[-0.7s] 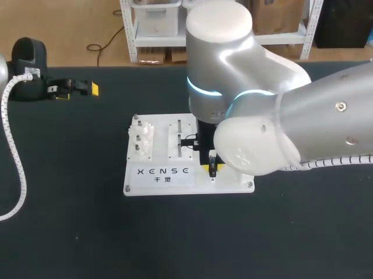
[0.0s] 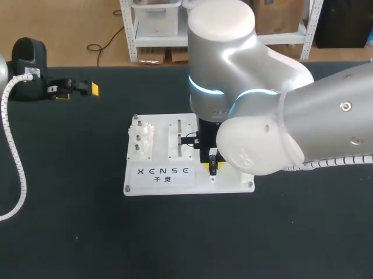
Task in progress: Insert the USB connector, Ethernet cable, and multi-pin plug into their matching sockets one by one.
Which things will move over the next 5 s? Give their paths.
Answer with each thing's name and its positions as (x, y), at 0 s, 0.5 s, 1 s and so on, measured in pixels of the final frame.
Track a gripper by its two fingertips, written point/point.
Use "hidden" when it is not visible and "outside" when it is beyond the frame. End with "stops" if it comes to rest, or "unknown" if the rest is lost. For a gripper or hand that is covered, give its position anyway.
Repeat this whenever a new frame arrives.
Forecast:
black USB connector: (213, 167) (224, 159) (235, 151) (243, 152) (247, 154) stops
robot's right gripper: (211, 167)/(218, 167) (212, 156)/(218, 155) (226, 146)/(233, 146) (241, 153)/(248, 153) (246, 153)/(253, 153) stops

